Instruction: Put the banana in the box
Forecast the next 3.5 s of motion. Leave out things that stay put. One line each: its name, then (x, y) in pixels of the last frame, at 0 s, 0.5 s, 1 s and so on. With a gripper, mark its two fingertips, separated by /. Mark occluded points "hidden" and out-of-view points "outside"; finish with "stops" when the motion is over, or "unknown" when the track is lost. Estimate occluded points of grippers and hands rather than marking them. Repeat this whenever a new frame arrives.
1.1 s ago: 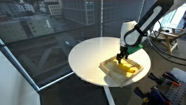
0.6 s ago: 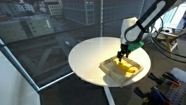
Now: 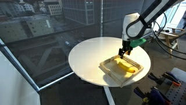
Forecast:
gripper: (128, 55)/(122, 58) (130, 52)/(123, 56) (131, 50)/(125, 53) (134, 48)/(127, 51) (136, 45)/(128, 48) (137, 43)/(129, 46) (139, 43)/(131, 45) (139, 42)/(132, 45)

